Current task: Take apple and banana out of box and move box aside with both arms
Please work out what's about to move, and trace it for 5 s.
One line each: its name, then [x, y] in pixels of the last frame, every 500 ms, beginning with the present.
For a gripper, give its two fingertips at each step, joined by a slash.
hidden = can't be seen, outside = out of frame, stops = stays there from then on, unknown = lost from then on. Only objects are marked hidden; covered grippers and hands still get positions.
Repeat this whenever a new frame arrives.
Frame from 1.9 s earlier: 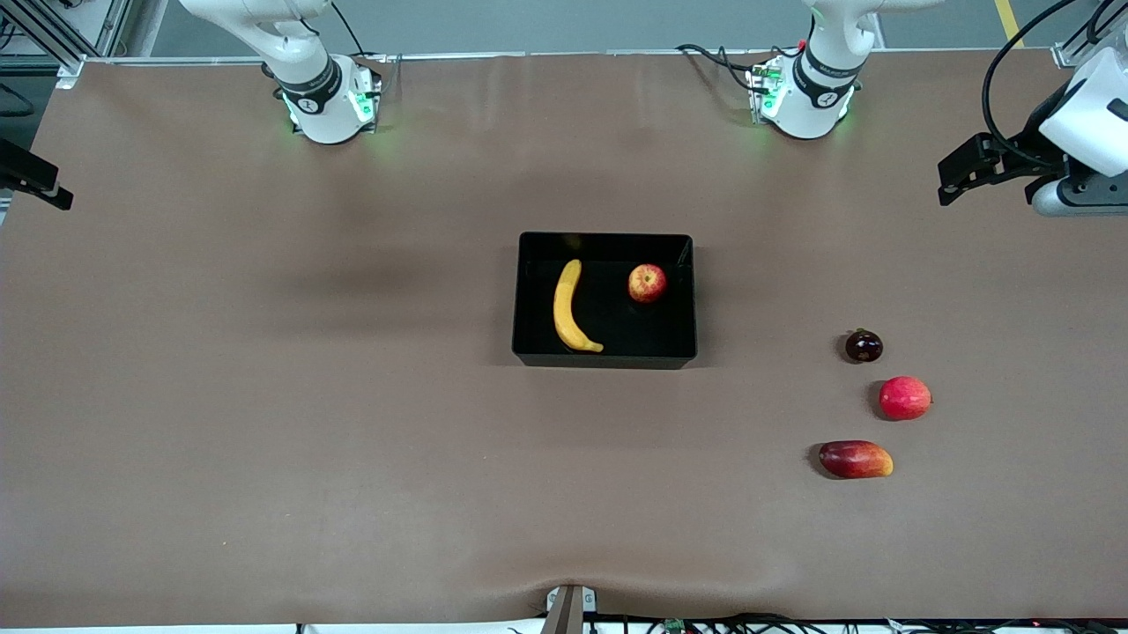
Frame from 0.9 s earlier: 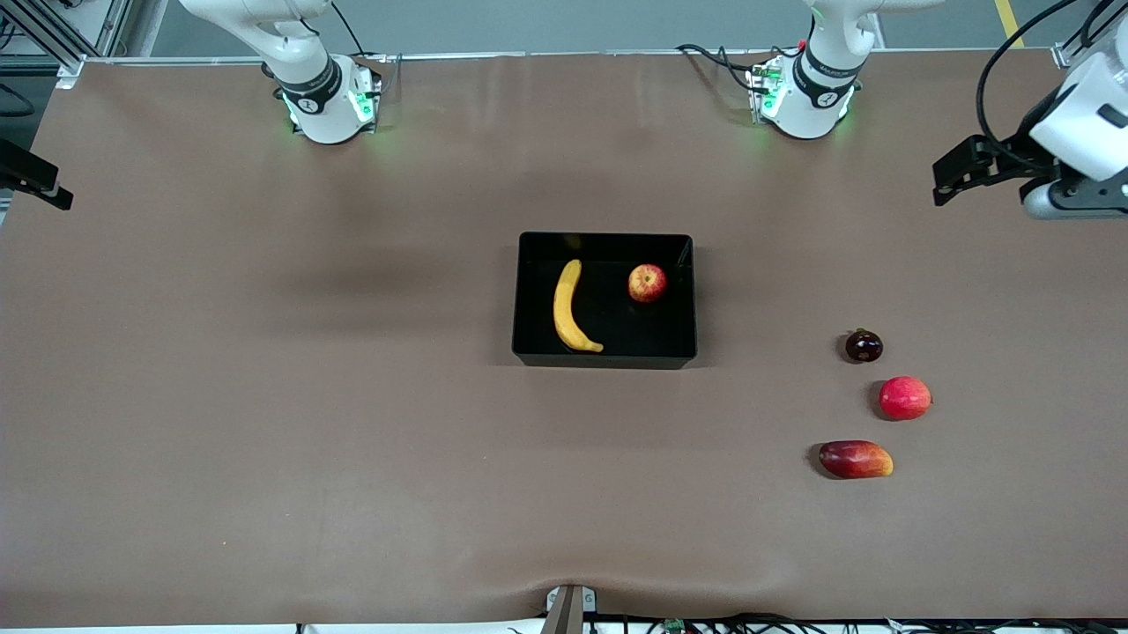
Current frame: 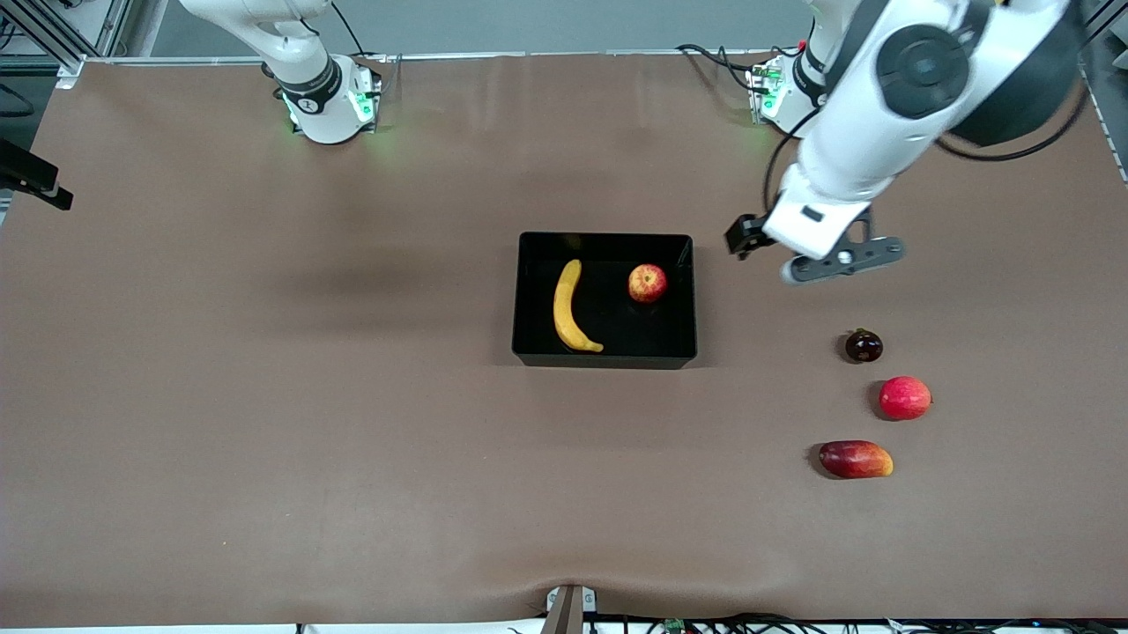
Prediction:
red-yellow apple: [647, 282] [647, 282] hidden hidden [647, 282] hidden [650, 301] [763, 327] [848, 371] [852, 381] [850, 387]
robot's left gripper: [742, 254]/[804, 241] [653, 283]/[702, 258] [619, 305]/[658, 275] [630, 301]/[666, 271] [633, 293]/[668, 264] [632, 296]/[661, 272] [634, 307]/[668, 280] [752, 338]/[792, 311] [843, 384]/[880, 360] [841, 406]/[873, 384] [835, 404]/[869, 384]

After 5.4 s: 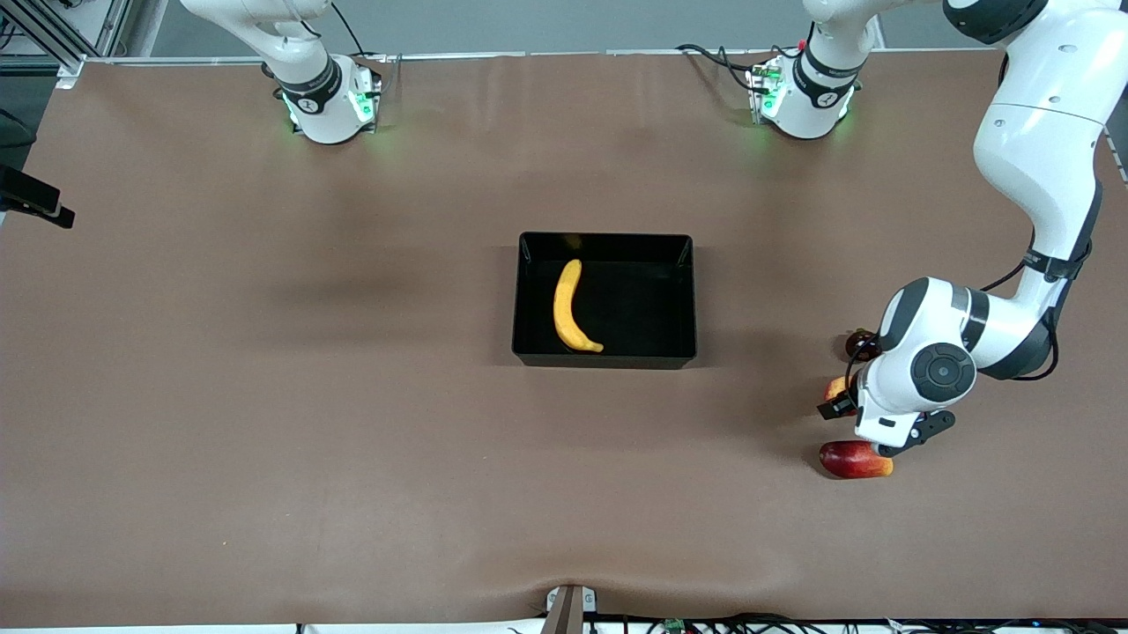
yellow banana: [569, 308] [569, 308] [569, 308] [569, 308] [569, 308] [569, 308] [569, 308] [574, 308] [577, 306] [578, 302] [670, 318]
robot's left gripper: [832, 406]/[874, 384] [828, 405]/[873, 382] [719, 350]/[771, 332] [601, 304]/[652, 297] [566, 307]/[613, 305] [552, 307]/[597, 307] [548, 306]/[592, 307] [553, 306]/[587, 308] [556, 316]/[574, 317] [559, 300]/[578, 301] [631, 301]/[654, 302]
robot's right gripper: outside/[69, 221] outside/[70, 221] outside/[69, 222] outside/[67, 222] [0, 226]/[73, 227] [1, 227]/[73, 228] [12, 229]/[82, 228] [87, 254]/[153, 246] [175, 282]/[231, 268] [259, 306]/[315, 296] [365, 329]/[418, 321]

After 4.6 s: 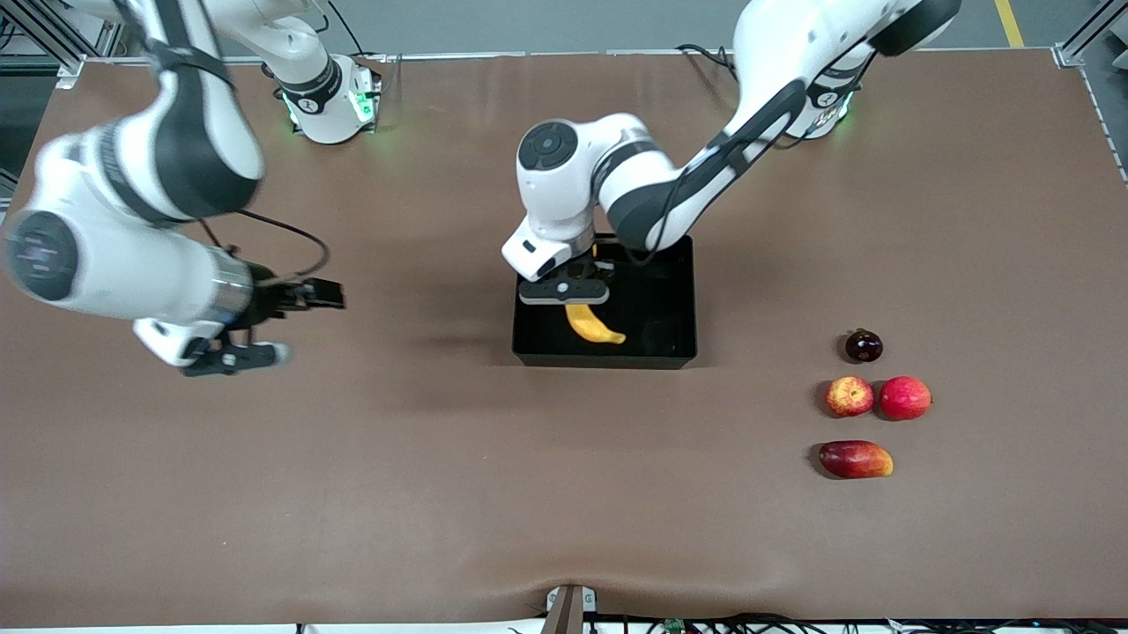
yellow banana: [585, 298] [696, 325] [771, 341] [777, 359] [784, 371] [792, 373] stops
black box: [604, 299] [604, 299] [604, 299] [600, 297] [575, 303] [519, 322] [405, 334] [290, 338] [238, 323] [247, 320] [250, 319]
robot's left gripper: [565, 298]/[585, 298] [668, 309]/[690, 311] [749, 322]/[771, 325] [755, 349]/[774, 356] [770, 356]/[787, 365] [778, 358]/[794, 367] [780, 360]/[797, 368] [786, 363]/[809, 375] [787, 370]/[837, 387] [805, 347]/[865, 356] [873, 334]/[943, 333]
robot's right gripper: [283, 311]/[339, 302] [389, 334]/[442, 325] [473, 321]/[522, 314] [506, 308]/[533, 304] [508, 304]/[510, 303] [441, 320]/[444, 320] [308, 338]/[311, 339] [195, 336]/[198, 336] [157, 322]/[159, 322] [152, 324]/[174, 321] [78, 377]/[134, 360]

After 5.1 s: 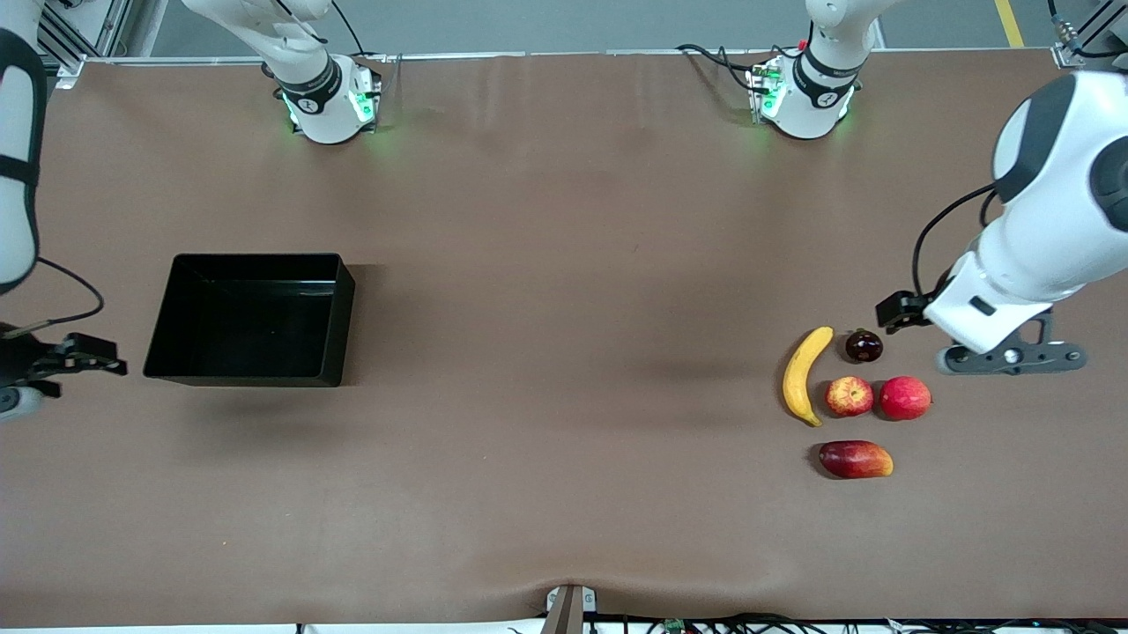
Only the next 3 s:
robot's left gripper: [889, 329]/[961, 326] [931, 283]/[1012, 277] [939, 246]/[1022, 237] [968, 233]/[1049, 226] [965, 197]/[1047, 192] [951, 189]/[1031, 184] [960, 194]/[1041, 189]
robot's right gripper: [61, 390]/[122, 369] [27, 360]/[99, 332] [6, 254]/[78, 242] outside/[59, 194] outside/[63, 202] stops

